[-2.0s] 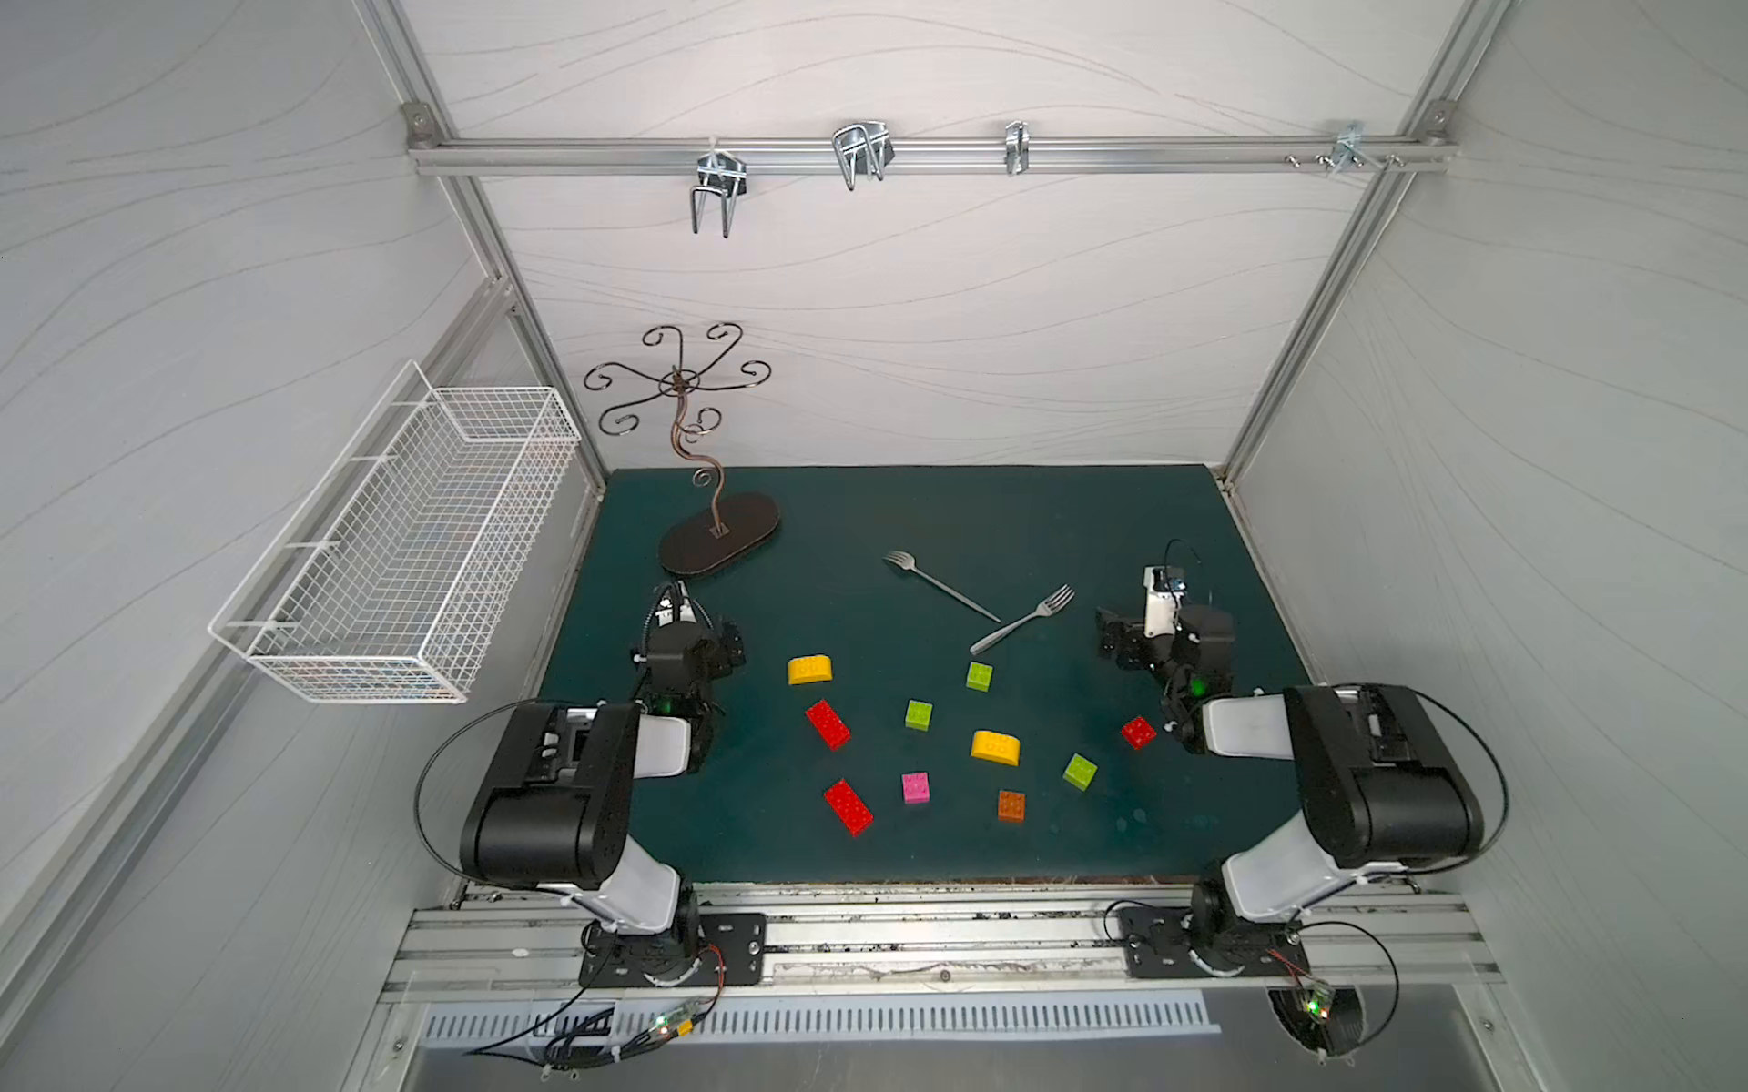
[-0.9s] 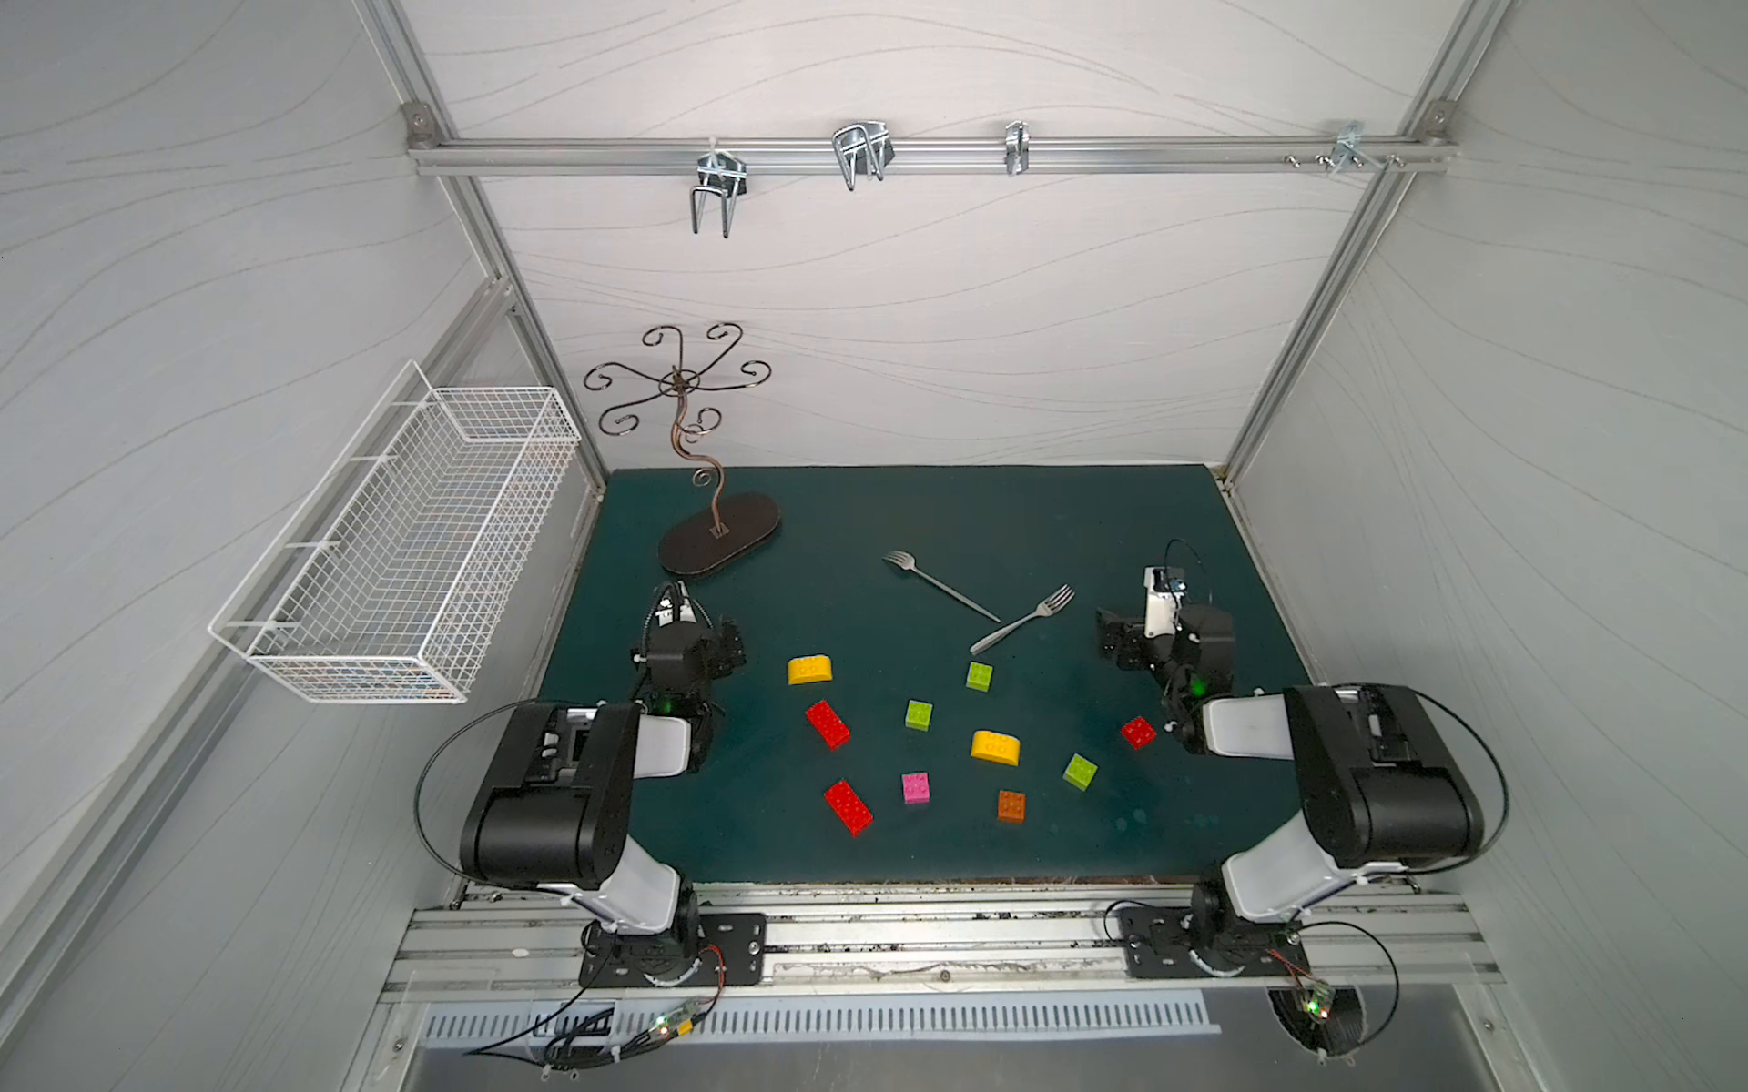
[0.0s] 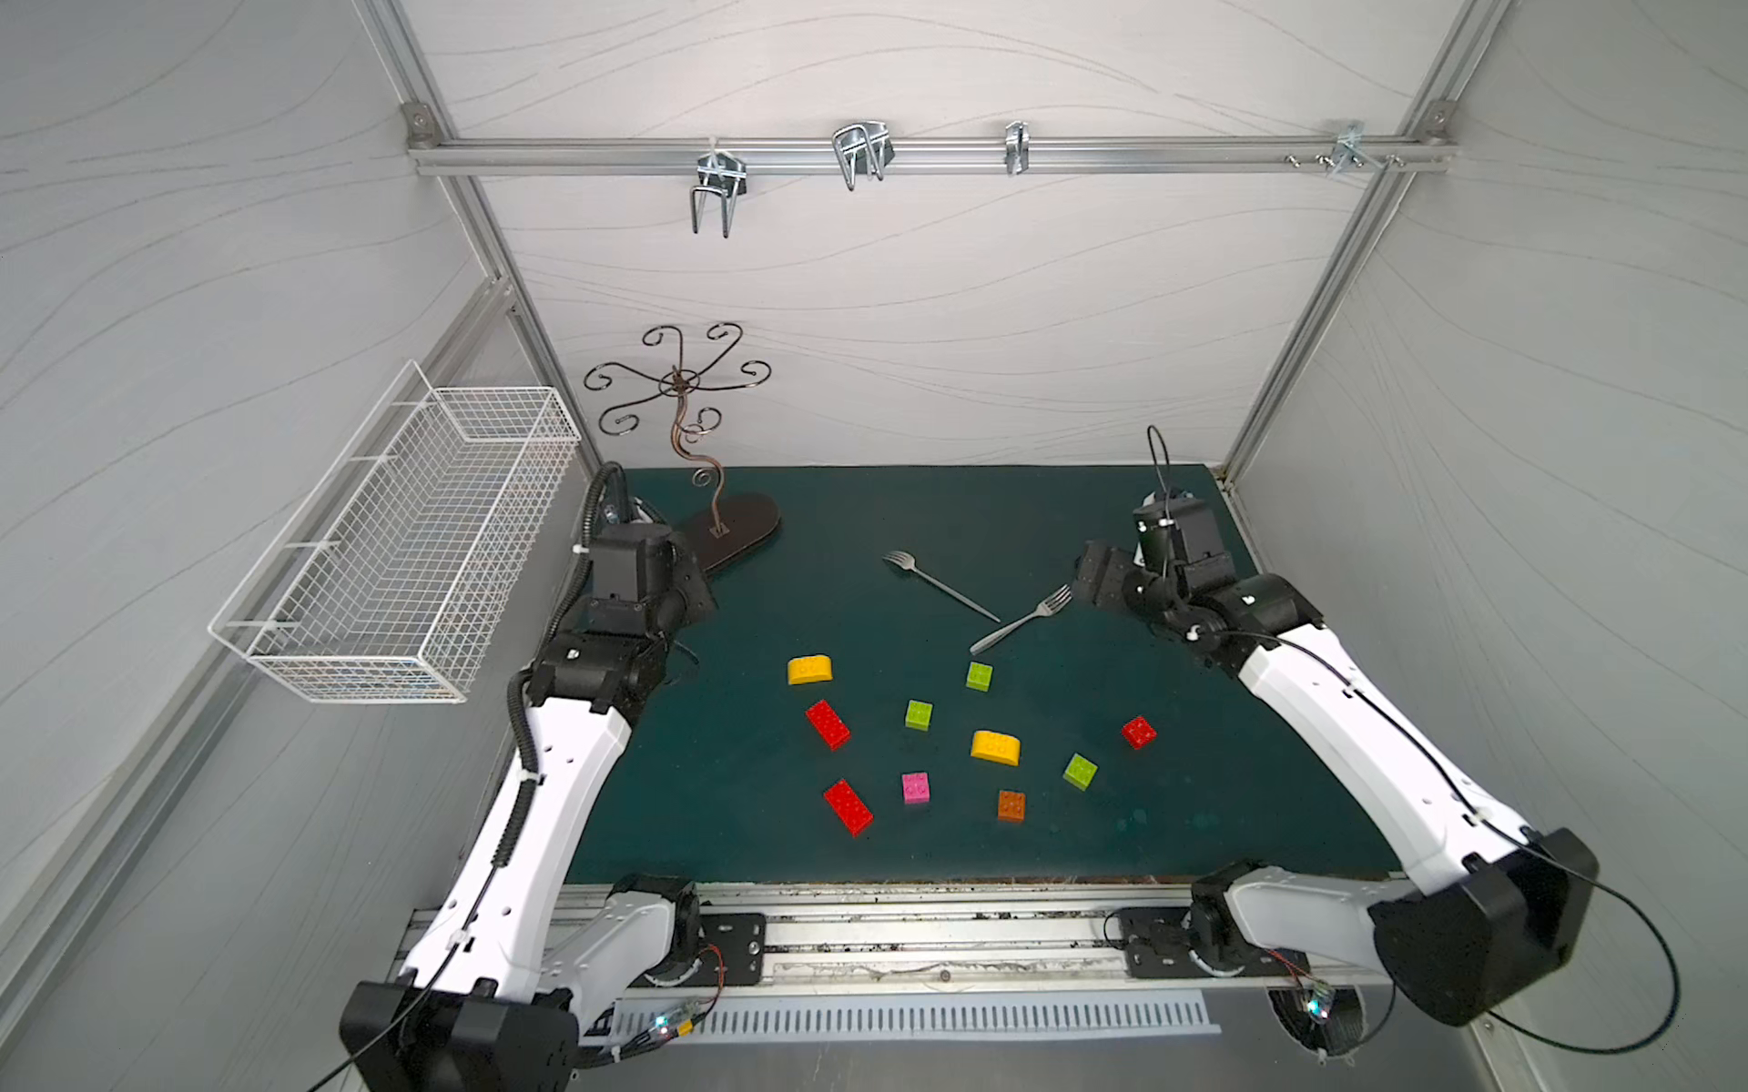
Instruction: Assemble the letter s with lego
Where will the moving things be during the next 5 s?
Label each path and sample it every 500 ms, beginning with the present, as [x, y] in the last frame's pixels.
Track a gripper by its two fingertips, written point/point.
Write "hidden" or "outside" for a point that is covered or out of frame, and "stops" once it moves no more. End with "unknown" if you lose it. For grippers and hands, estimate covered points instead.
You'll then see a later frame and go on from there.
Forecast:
long red lego brick: [828, 723] [828, 723] [828, 723] [828, 723] [828, 723] [828, 723] [828, 723] [828, 723] [825, 726] hidden [910, 650]
robot's left gripper: [657, 586]/[692, 574] [681, 684]/[711, 674] [676, 688]/[716, 674] [678, 690]/[719, 676] [678, 691]/[720, 677] [726, 697]/[764, 687] [795, 727]/[843, 716] [803, 739]/[848, 724] [820, 729]/[838, 723] [868, 607]/[887, 613] [900, 649]/[904, 666]
robot's right gripper: [1080, 568]/[1149, 589] [995, 700]/[1053, 714] [1007, 704]/[1070, 731] [1077, 712]/[1127, 752] [1057, 741]/[1109, 777] [1051, 742]/[1105, 779] [1057, 738]/[1110, 775] [1057, 737]/[1109, 775] [1060, 735]/[1111, 773] [1068, 715]/[1121, 752] [1078, 712]/[1130, 749]

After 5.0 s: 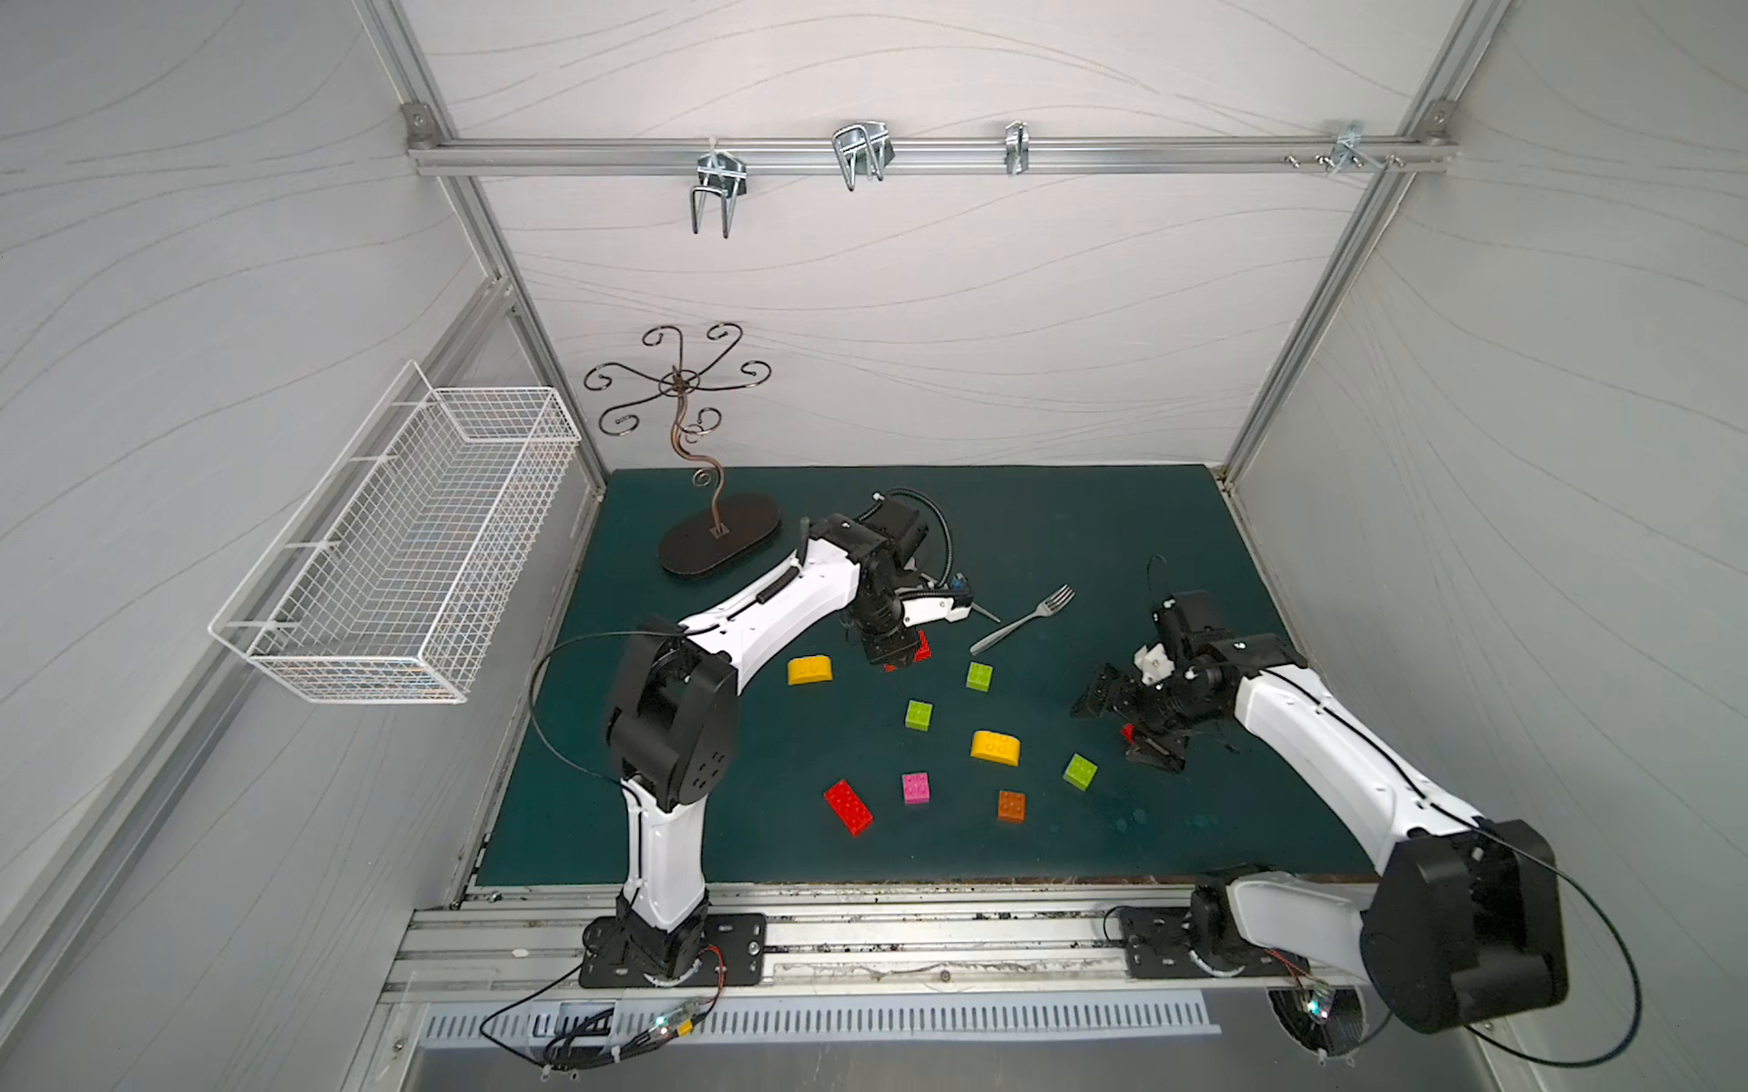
small lime green lego brick: [978, 674] [978, 674] [978, 674] [978, 674] [978, 674] [978, 674] [978, 675] [980, 676] [964, 659] [941, 646] [934, 661]
robot's left gripper: [900, 646]/[905, 663] [915, 653]/[915, 669] [922, 656]/[920, 672] [924, 655]/[920, 682] [924, 614]/[923, 662] [804, 577]/[827, 592] [747, 644]/[770, 644] stops
robot's right gripper: [1077, 712]/[1129, 749] [1082, 714]/[1133, 753] [1082, 719]/[1131, 758] [1082, 719]/[1131, 758] [1089, 692]/[1134, 726] [1001, 632]/[1052, 652] [958, 675]/[1001, 687] [968, 671]/[999, 677] [977, 667]/[995, 668] [929, 644]/[947, 648] [927, 655]/[944, 659]

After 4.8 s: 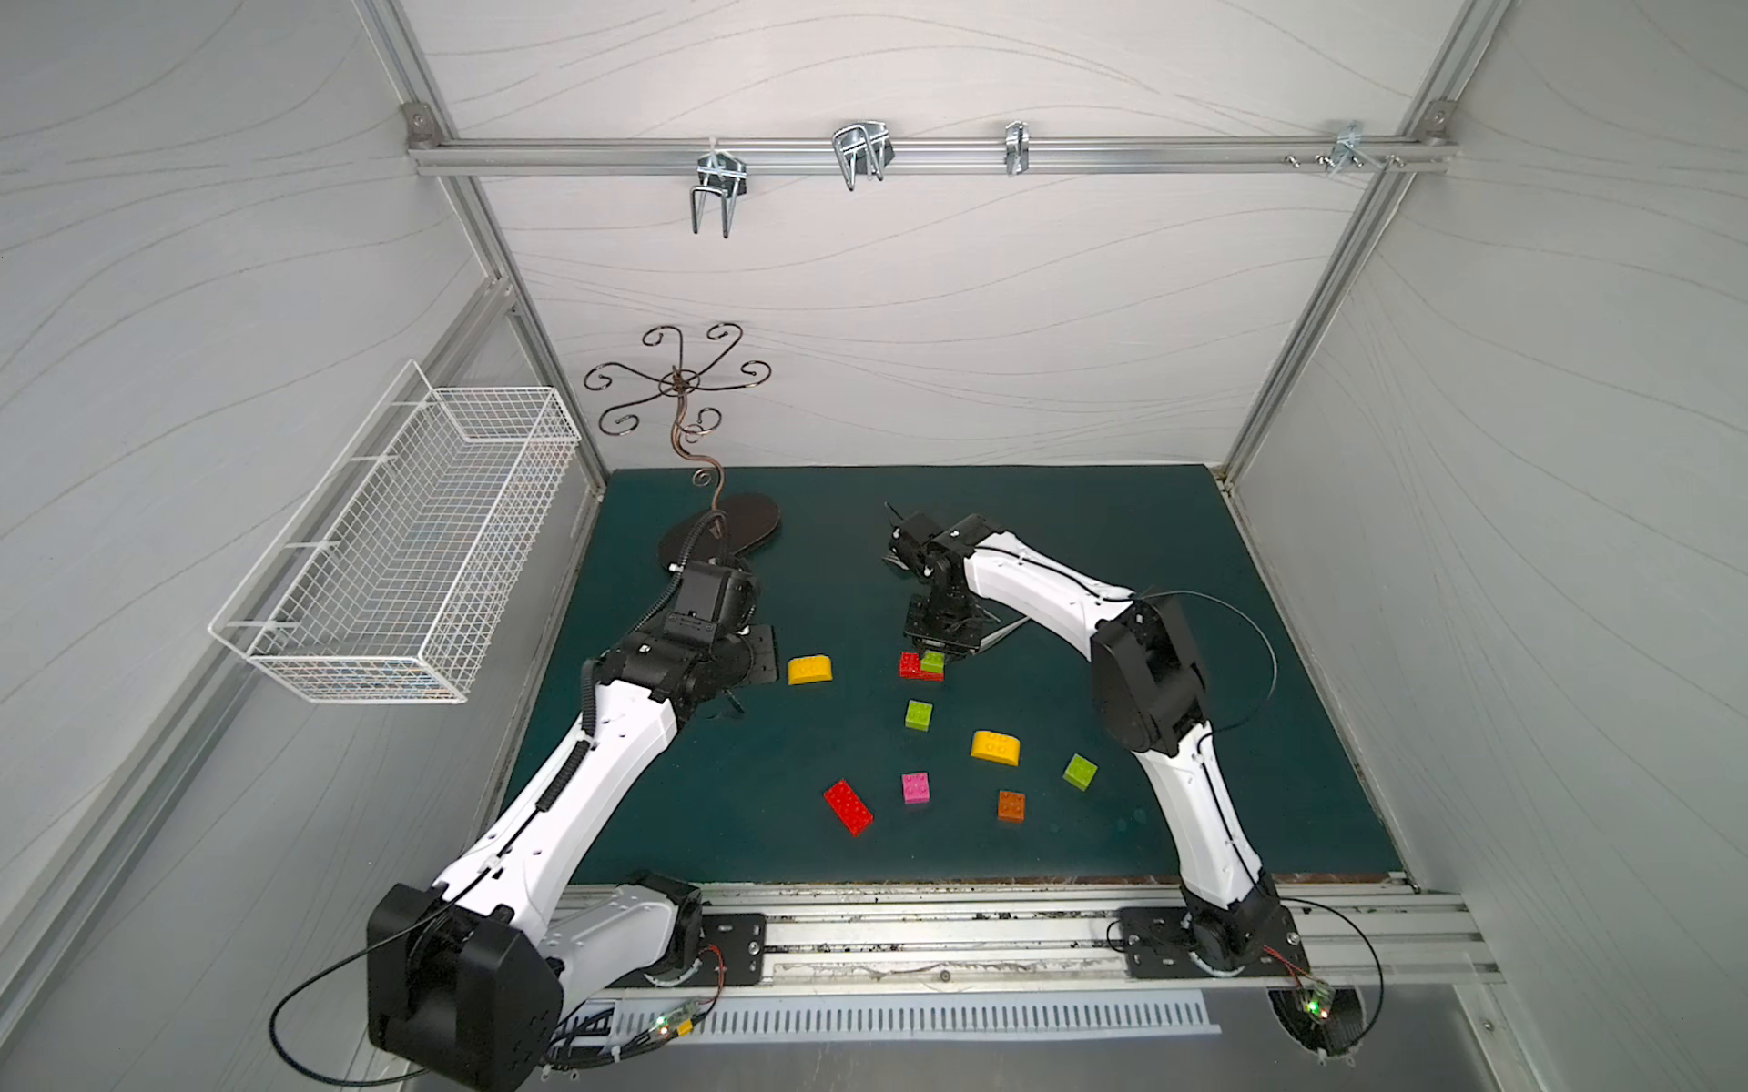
robot's left gripper: [744, 652]/[765, 649] [744, 652]/[764, 650] [743, 652]/[764, 650] [743, 652]/[763, 650] [741, 652]/[761, 650] [737, 654]/[758, 651] [735, 654]/[759, 651] [728, 655]/[766, 650] [769, 661]/[799, 660] [906, 690]/[945, 700] [909, 710]/[937, 716]
robot's right gripper: [925, 654]/[943, 658] [927, 655]/[945, 658] [926, 656]/[944, 658] [927, 659]/[945, 660] [926, 663]/[944, 662] [928, 660]/[946, 660] [947, 651]/[965, 652] [943, 649]/[968, 651] [980, 633]/[1017, 639] [1099, 651]/[1136, 665] [1101, 658]/[1138, 673]

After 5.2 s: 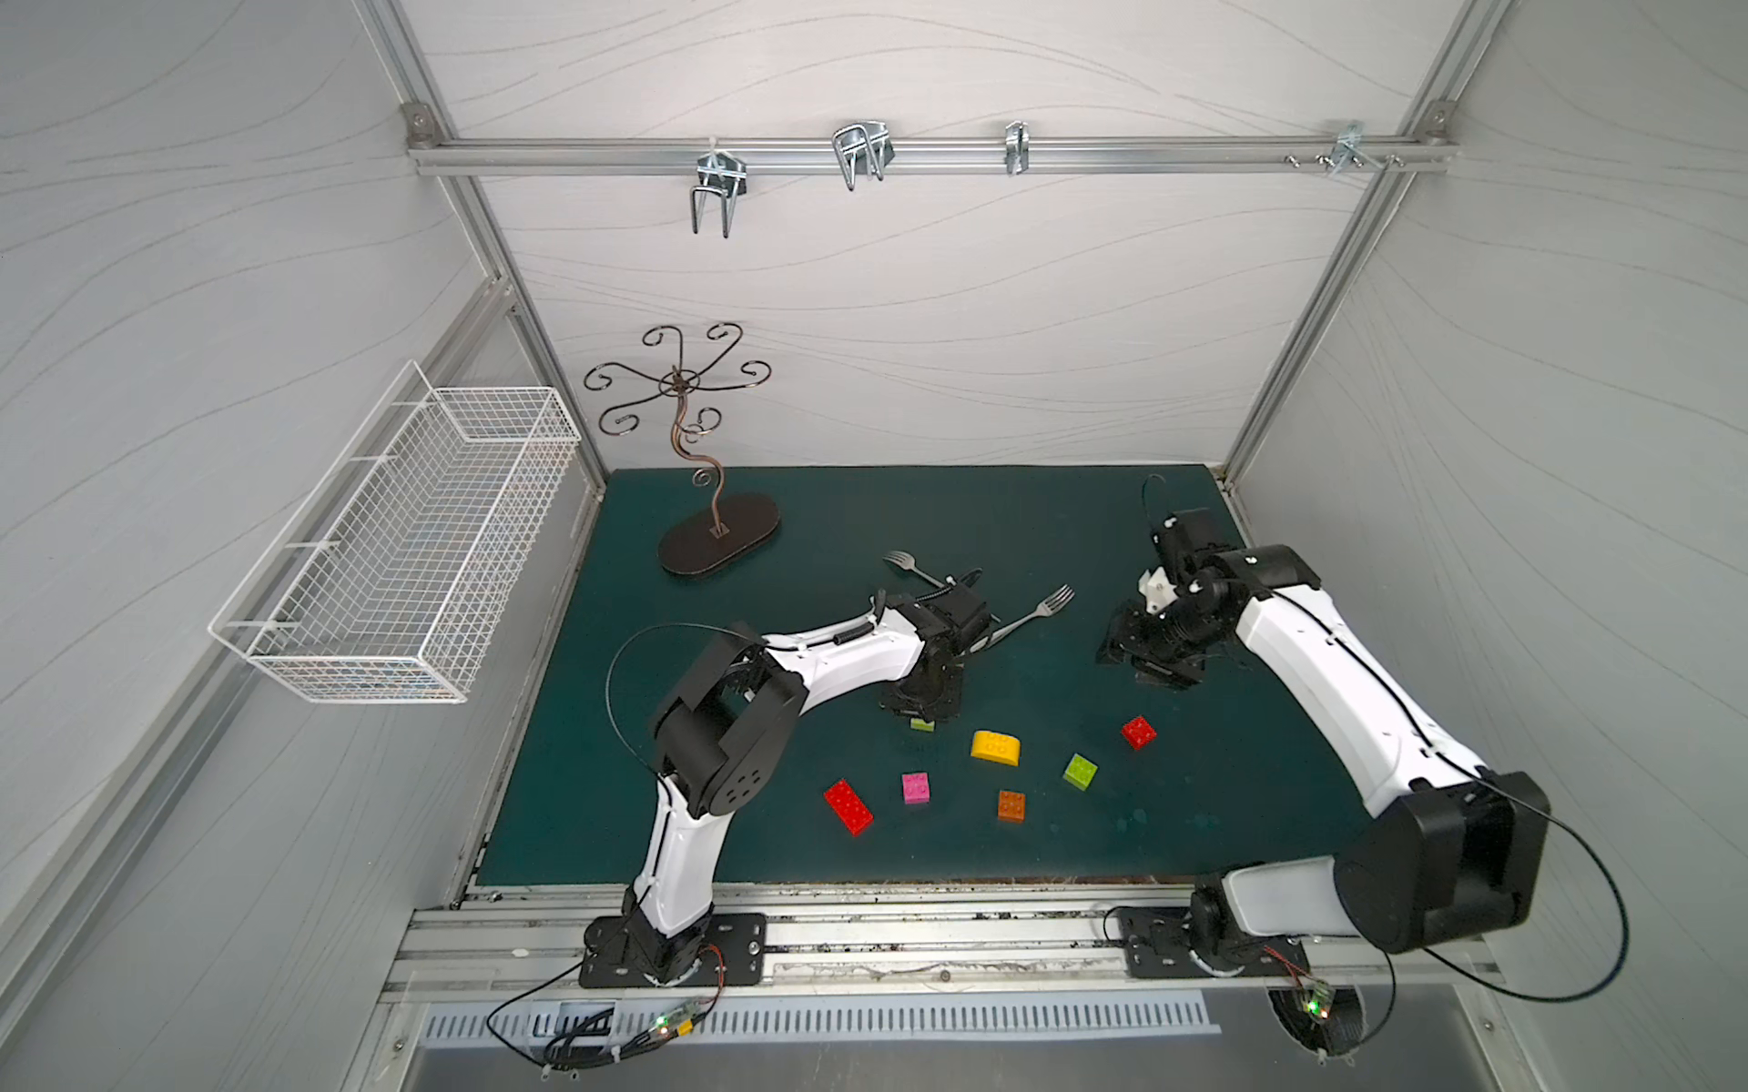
small lime green lego brick: [920, 718] [953, 704] stops
small lime green lego brick: [1079, 773] [1079, 773] [1079, 773] [1079, 773] [1079, 773] [1079, 773] [1038, 704] [945, 682] [947, 694] stops
robot's left gripper: [916, 710]/[936, 713] [944, 698]/[963, 699] [929, 698]/[986, 697] [795, 625]/[861, 612] [756, 660]/[817, 647] [760, 656]/[818, 643] [747, 652]/[806, 637] [701, 672]/[758, 651] stops
robot's right gripper: [1102, 657]/[1138, 672] [1102, 654]/[1138, 668] [1102, 652]/[1139, 667] [1075, 722]/[1110, 736] [1067, 761]/[1101, 778] [1068, 762]/[1091, 773] [1024, 694]/[1044, 699] [936, 683]/[955, 681] [936, 697]/[955, 693] stops

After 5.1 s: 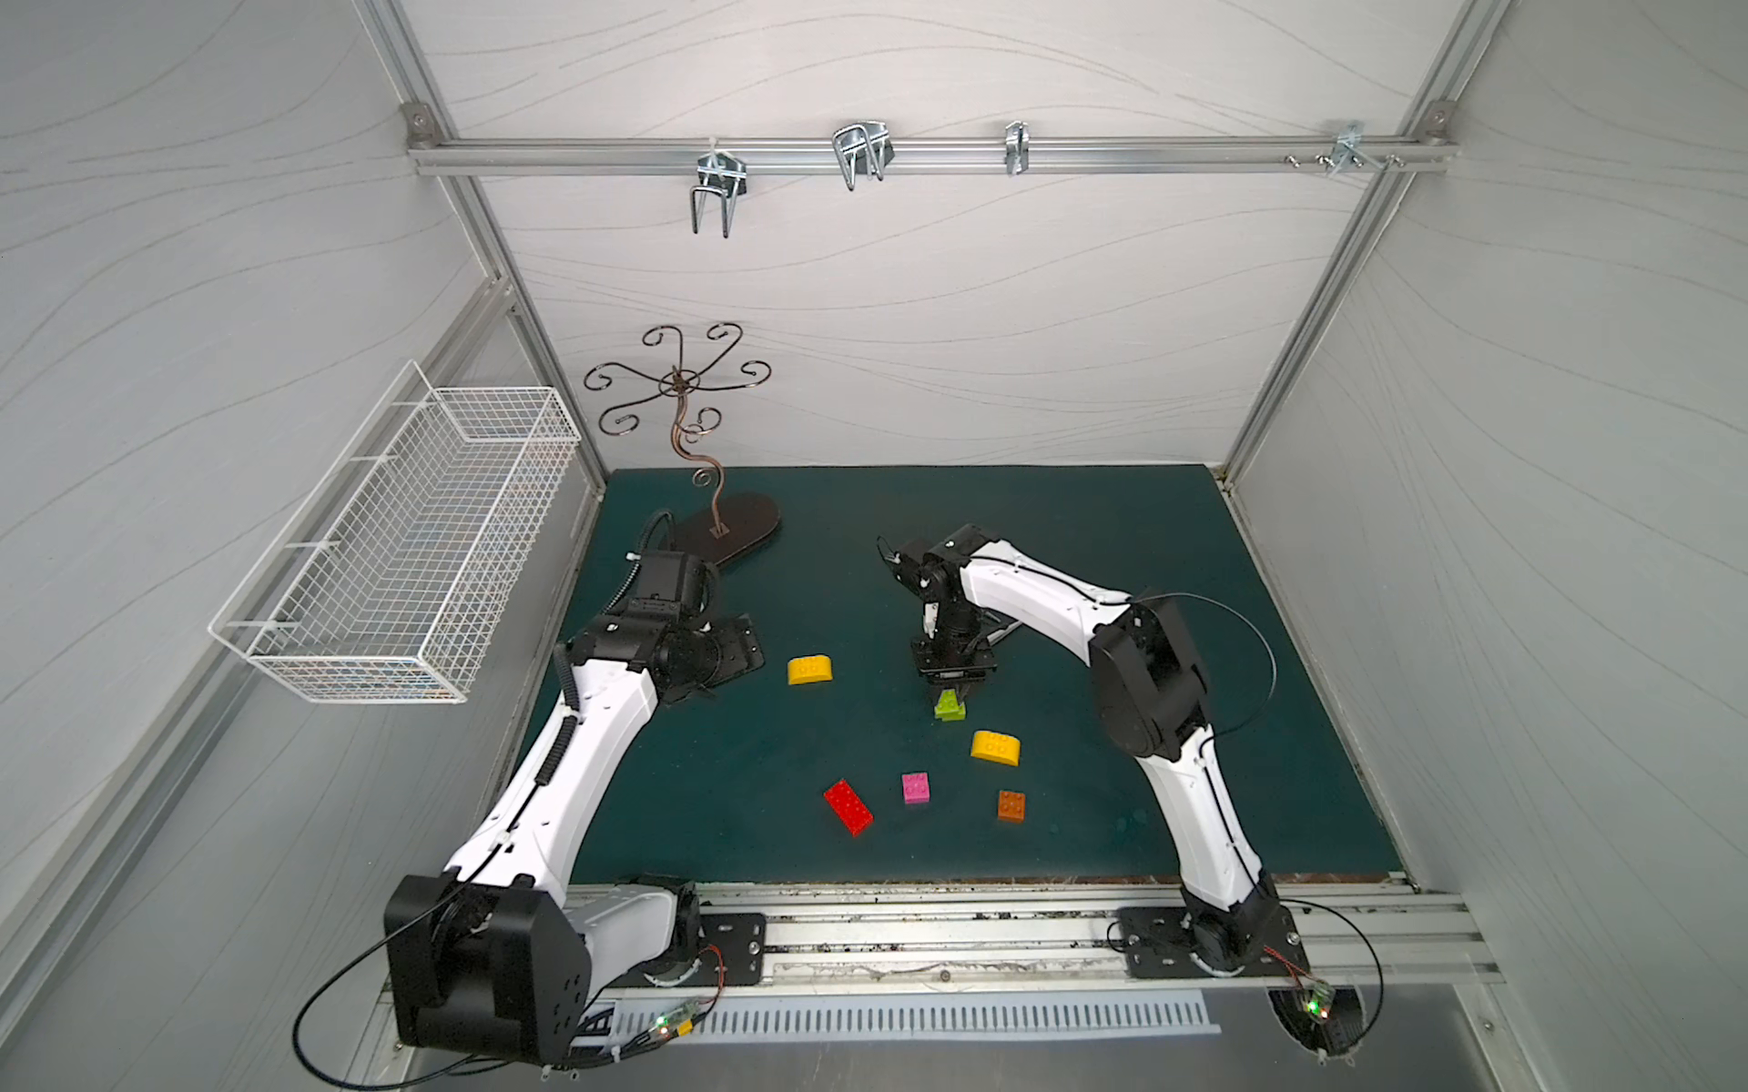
small lime green lego brick: [948, 699] [947, 696] [944, 696] [942, 696] [943, 696] [945, 696] [945, 696] [945, 694] [947, 678] [950, 652] hidden
robot's right gripper: [938, 701]/[957, 699] [938, 693]/[957, 691] [937, 698]/[955, 696] [932, 698]/[950, 696] [934, 698]/[952, 696] [935, 697]/[954, 695] [934, 697]/[952, 695] [934, 694]/[954, 691] [926, 688]/[959, 684] [953, 661]/[981, 654] [967, 665]/[965, 635]

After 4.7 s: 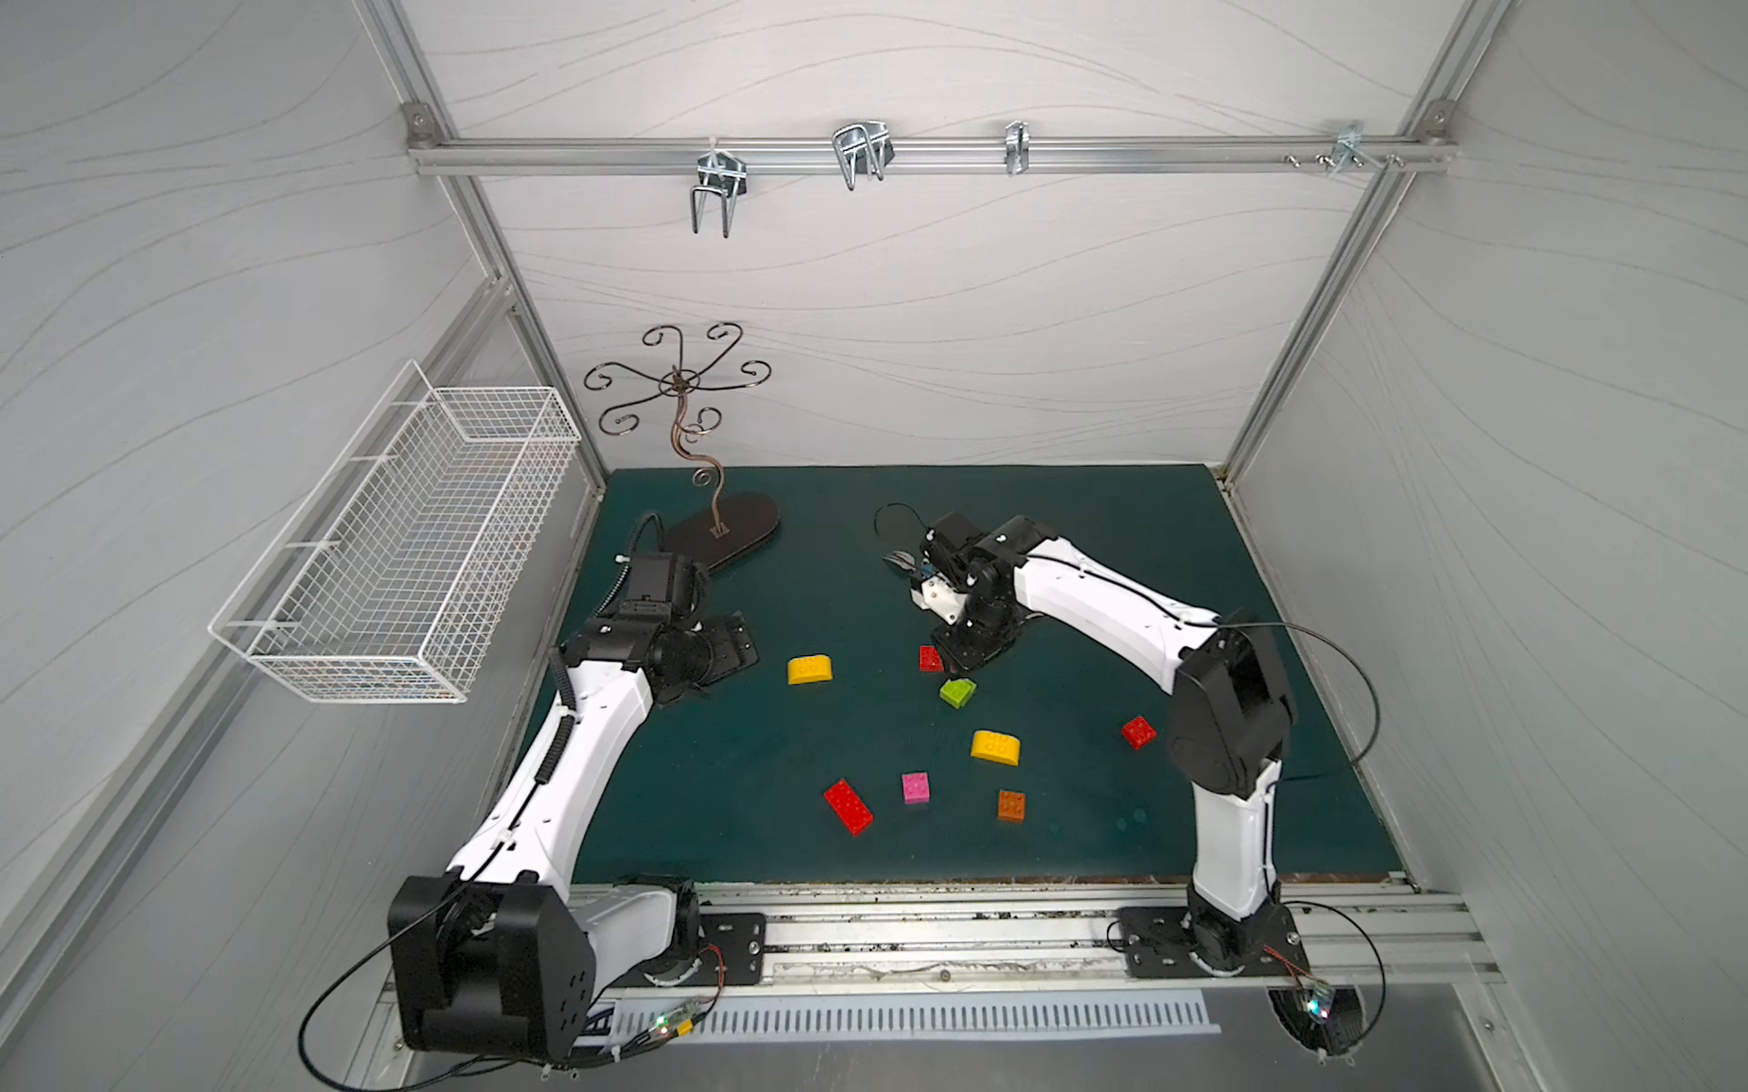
small lime green lego brick: [956, 691] [956, 691] [956, 691] [957, 693] [961, 699] [959, 701] [959, 702] [957, 703] [949, 682] [928, 631] [931, 632]
small lime green lego brick: hidden hidden [953, 682] [955, 689] [959, 693] [956, 693] [959, 693] [956, 695] [947, 673] [928, 620] [931, 621]
robot's right gripper: [951, 672]/[970, 656] [974, 669]/[965, 639] [974, 701]/[957, 667] [967, 702]/[946, 665] [971, 717]/[954, 685] [967, 712]/[957, 689] [972, 714]/[962, 687] [974, 716]/[965, 696] [958, 696]/[952, 677] [935, 635]/[933, 617] [943, 642]/[943, 625]

